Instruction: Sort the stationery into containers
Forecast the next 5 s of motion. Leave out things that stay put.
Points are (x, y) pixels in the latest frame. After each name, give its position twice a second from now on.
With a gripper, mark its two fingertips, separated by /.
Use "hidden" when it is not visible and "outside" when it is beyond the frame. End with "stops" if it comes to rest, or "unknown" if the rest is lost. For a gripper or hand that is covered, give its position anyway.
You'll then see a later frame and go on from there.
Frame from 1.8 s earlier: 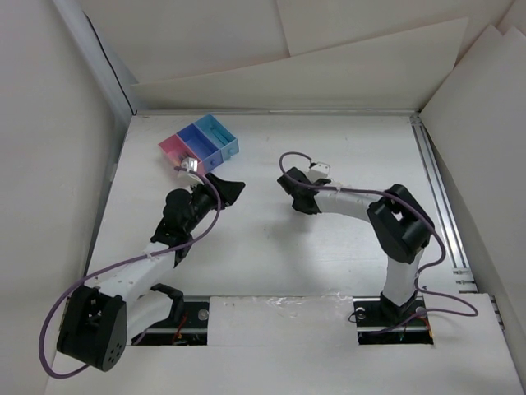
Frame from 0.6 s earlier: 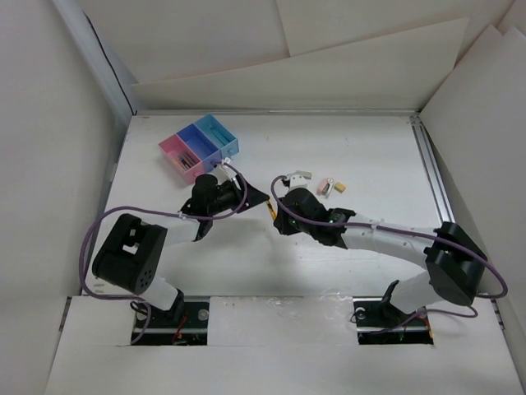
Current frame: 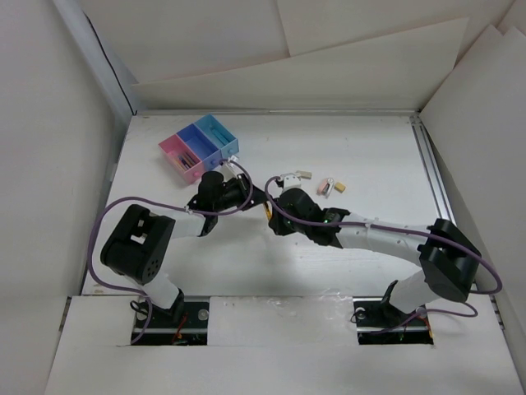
yellow utility knife: (267, 211) (268, 194) (232, 142) (214, 125) (214, 134) (215, 136) (215, 136) (215, 136) (215, 136) (215, 136) hidden
robot's left gripper: (270, 196)/(271, 196) (271, 184)/(272, 183) (225, 104)/(226, 102) (201, 123)/(202, 121) (203, 123)/(212, 114) (237, 131)/(246, 126) (281, 168)/(301, 169) (277, 177)/(298, 179) (284, 175)/(304, 177) (287, 177)/(300, 179) (229, 144)/(242, 139)
robot's right gripper: (270, 223)/(273, 222) (265, 210)/(286, 205) (292, 205)/(313, 205) (303, 197)/(323, 201) (303, 198)/(323, 201) (318, 200)/(320, 200) (327, 181)/(343, 190) (336, 185)/(355, 197) (332, 185)/(350, 196) stops

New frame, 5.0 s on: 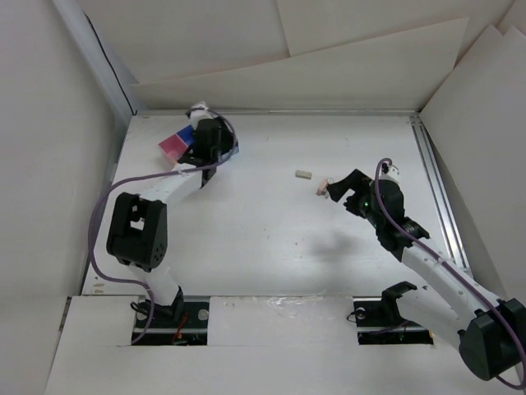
robot's left gripper: (221, 142)/(233, 136) (200, 143)/(212, 135) (194, 147)/(211, 135) (246, 138)/(262, 133) (293, 172)/(315, 174) (293, 171)/(314, 173) (300, 174)/(312, 176) (251, 144)/(263, 141) (190, 152)/(199, 144) (194, 147)/(204, 140) (196, 146)/(211, 136)

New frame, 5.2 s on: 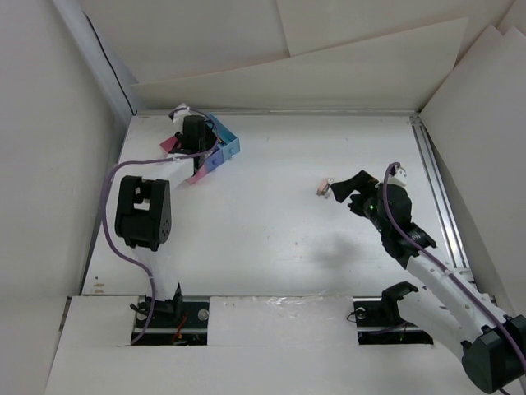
pink mini stapler: (325, 187) hidden hidden hidden hidden hidden hidden hidden (206, 151) stops
robot's left gripper: (203, 144)/(213, 138) (306, 181)/(326, 186) (310, 184)/(333, 192) (322, 185)/(336, 191) (311, 190)/(318, 193) (257, 144)/(264, 143) (199, 146)/(205, 141) (198, 148)/(210, 140) (244, 142)/(264, 137) (320, 186)/(344, 194) (331, 183)/(349, 191)
robot's right gripper: (333, 184)/(350, 194) (351, 183)/(360, 189) (350, 180)/(367, 192) (346, 182)/(363, 194) (347, 182)/(364, 193) (347, 181)/(363, 192) (344, 184)/(360, 195) (343, 185)/(359, 196) (351, 188)/(356, 191) (352, 182)/(365, 191) (349, 182)/(363, 192)

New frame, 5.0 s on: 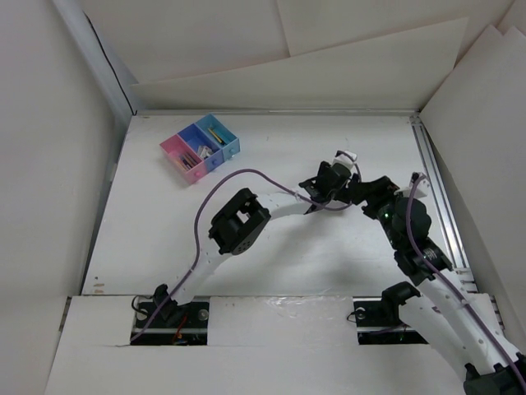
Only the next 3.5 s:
robot's left gripper: (329, 183)/(349, 191) (335, 184)/(346, 189) (327, 191)/(335, 195) (267, 154)/(276, 153) (202, 144)/(210, 139) (201, 143)/(211, 136) (200, 147)/(224, 131) (203, 184)/(226, 174)
robot's right gripper: (350, 182)/(364, 191) (349, 183)/(363, 191) (352, 181)/(368, 190) (354, 182)/(369, 190) (342, 189)/(359, 197) (341, 189)/(357, 196) (337, 189)/(355, 197) (336, 189)/(356, 198)

